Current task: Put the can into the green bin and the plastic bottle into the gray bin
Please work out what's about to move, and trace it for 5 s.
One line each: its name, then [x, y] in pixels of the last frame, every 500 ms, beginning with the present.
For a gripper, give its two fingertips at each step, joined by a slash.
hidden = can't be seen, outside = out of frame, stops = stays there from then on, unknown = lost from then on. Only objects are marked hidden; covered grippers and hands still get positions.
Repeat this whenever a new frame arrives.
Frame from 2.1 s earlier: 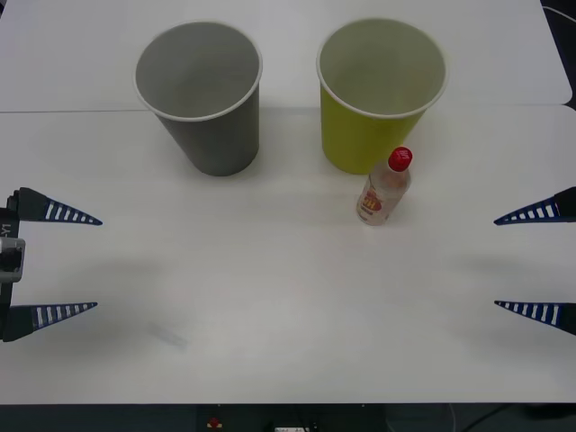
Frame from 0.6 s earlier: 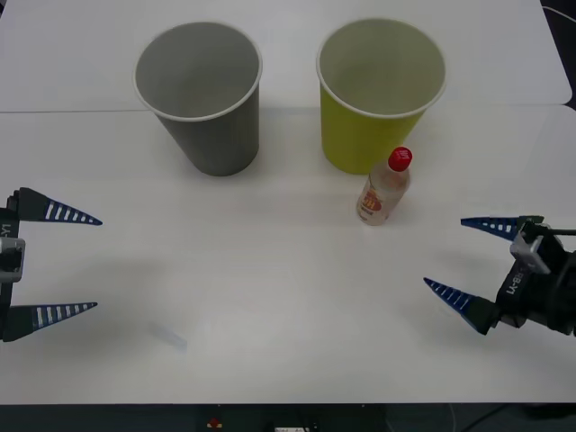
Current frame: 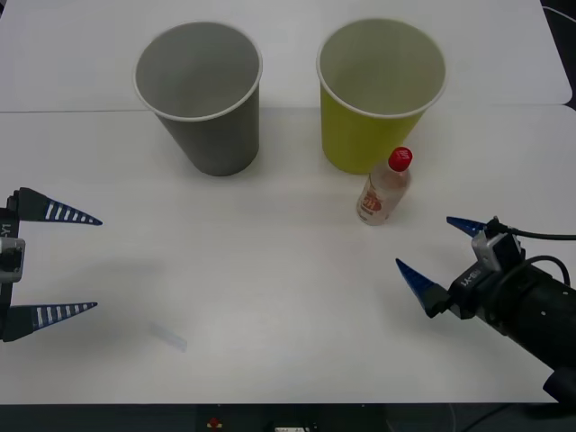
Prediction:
clear plastic bottle with red cap: [384, 188] [384, 188] [384, 188] [384, 188] [384, 188] [387, 187] [394, 188] [403, 189] [411, 189] [413, 171] [418, 136]
robot's right gripper: [402, 261]/[448, 222] [381, 243]/[433, 216] [368, 224]/[419, 201] [358, 205]/[408, 185] [352, 194]/[402, 175] [368, 185]/[385, 178] [374, 184]/[384, 180] [384, 191]/[393, 185] [390, 194]/[398, 186] [388, 182]/[395, 173] [389, 154]/[395, 147]

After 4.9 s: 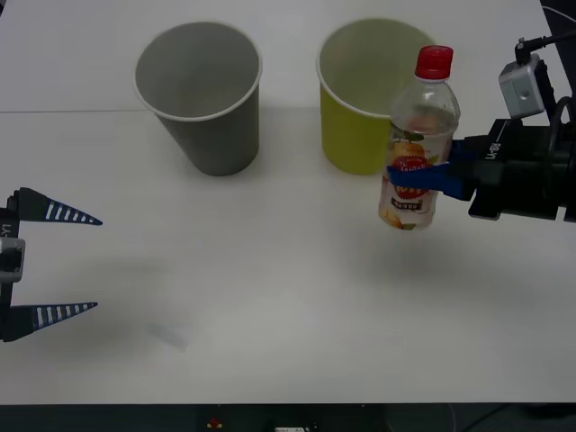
clear plastic bottle with red cap: [419, 143] [394, 99] [350, 59] [282, 26] [220, 18] [181, 25] [187, 74] [195, 105] stops
robot's right gripper: [390, 161]/[396, 153] [376, 113]/[383, 106] [325, 62]/[333, 55] [261, 31]/[270, 25] [196, 12]/[207, 5] [161, 22]/[171, 15] [150, 31]/[174, 14] [135, 23]/outside [199, 32]/outside [277, 80]/[310, 31] [345, 152]/[365, 87]

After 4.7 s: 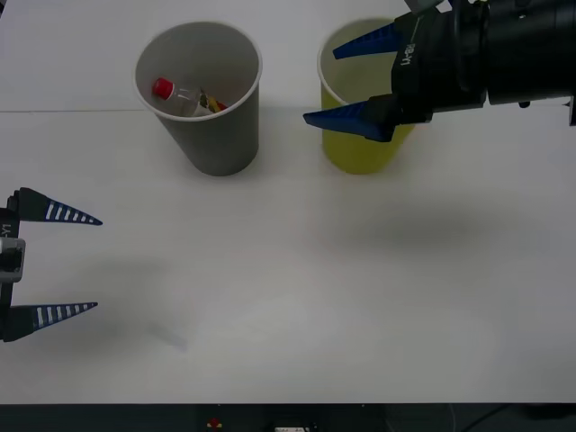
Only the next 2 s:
robot's right gripper: [300, 101]/[329, 47] [367, 175]/[384, 107] [432, 233]/[439, 158] [466, 276]/[472, 200] [476, 293]/[480, 215]

